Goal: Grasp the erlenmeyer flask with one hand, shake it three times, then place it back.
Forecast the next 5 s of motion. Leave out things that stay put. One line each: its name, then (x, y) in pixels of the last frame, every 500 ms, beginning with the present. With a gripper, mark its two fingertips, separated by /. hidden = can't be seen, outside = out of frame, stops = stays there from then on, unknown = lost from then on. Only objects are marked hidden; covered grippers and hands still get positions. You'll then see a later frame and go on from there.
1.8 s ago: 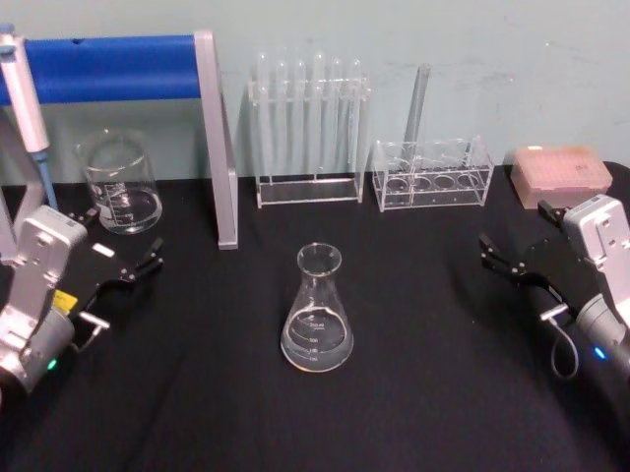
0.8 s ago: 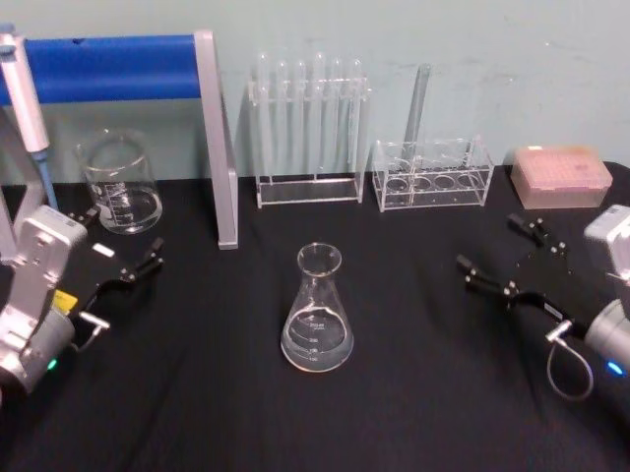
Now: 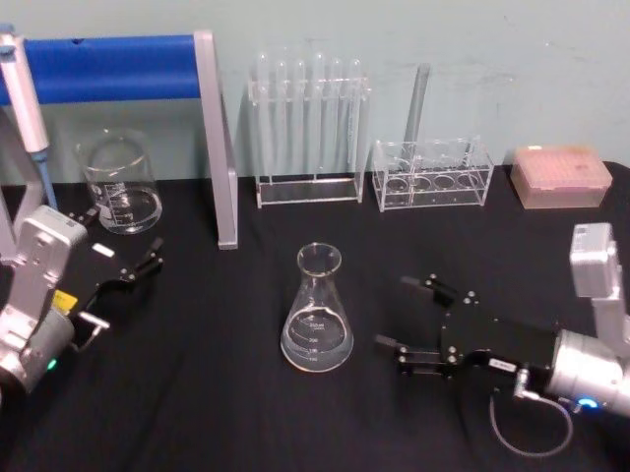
glass erlenmeyer flask: (317, 314) (317, 314) (317, 314) (317, 314) (317, 314) (317, 314) (317, 312) (319, 302) (321, 292) (332, 264) (371, 180)
robot's right gripper: (378, 341)/(402, 286) (343, 329)/(368, 275) (321, 303)/(348, 253) (311, 300)/(338, 251) (302, 300)/(329, 251) (301, 300)/(329, 251) (302, 299)/(328, 252) (307, 287)/(321, 262) (308, 286)/(321, 263) (324, 230)/(341, 211) (382, 136)/(407, 123)

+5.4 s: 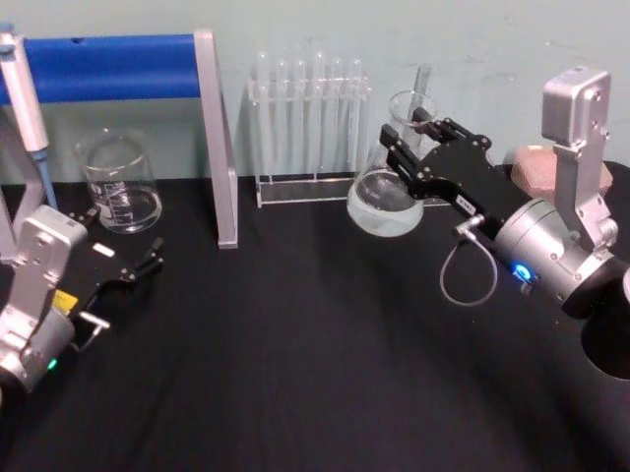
glass erlenmeyer flask: (392, 169) (302, 237) (344, 216) (387, 194) (422, 183) (396, 202) (331, 236) (294, 248) (325, 227) (346, 219) (347, 220)
robot's right gripper: (391, 134)/(418, 121) (292, 205)/(313, 181) (248, 247)/(265, 218) (356, 167)/(379, 148) (436, 147)/(462, 133) (384, 167)/(408, 150) (280, 226)/(299, 201) (283, 216)/(302, 192) (401, 154)/(426, 137) (434, 148)/(459, 133) (326, 195)/(347, 174)

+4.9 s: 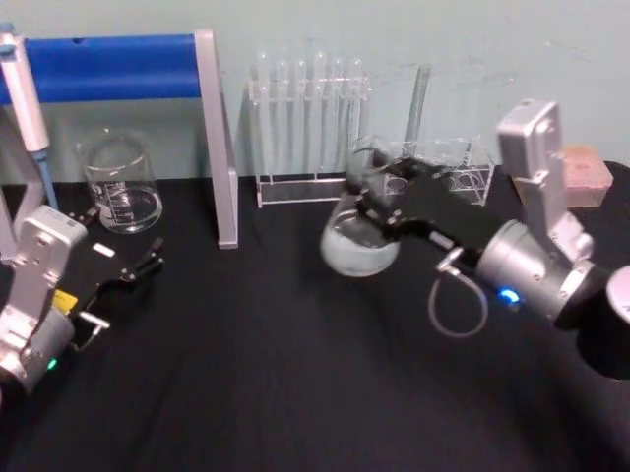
glass erlenmeyer flask: (362, 212) (288, 253) (318, 231) (411, 186) (437, 183) (360, 212) (311, 231) (314, 229) (315, 248) (316, 267) (316, 278)
robot's right gripper: (350, 183)/(373, 163) (275, 223)/(294, 198) (304, 197)/(324, 175) (424, 149)/(449, 134) (445, 146)/(470, 132) (342, 186)/(364, 167) (301, 199)/(321, 178) (310, 192)/(330, 172) (316, 217)/(335, 197) (310, 240)/(327, 220) (303, 255)/(319, 234)

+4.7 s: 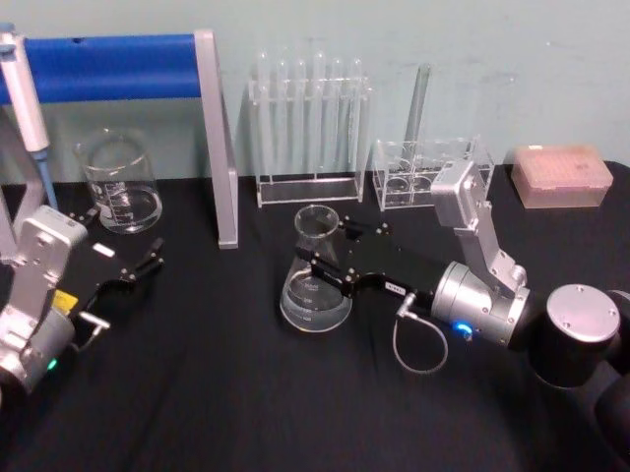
glass erlenmeyer flask: (316, 274) (315, 280) (315, 286) stops
robot's right gripper: (305, 246)/(322, 226) (302, 258)/(318, 238) (302, 263)/(318, 243) (301, 265)/(317, 245) (301, 265)/(317, 245) (298, 270)/(321, 240) (293, 278)/(328, 234) (296, 281)/(330, 237) (335, 297)/(368, 253) (381, 223)/(425, 187) (406, 167)/(461, 150)

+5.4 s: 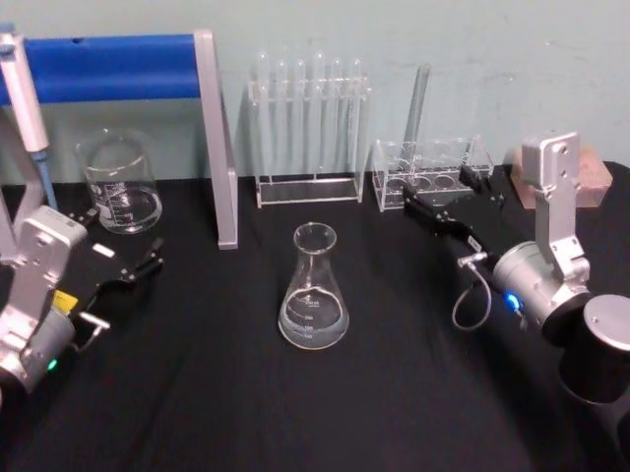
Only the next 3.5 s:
robot's right gripper: (412, 193)/(467, 177) (410, 228)/(462, 212) stops

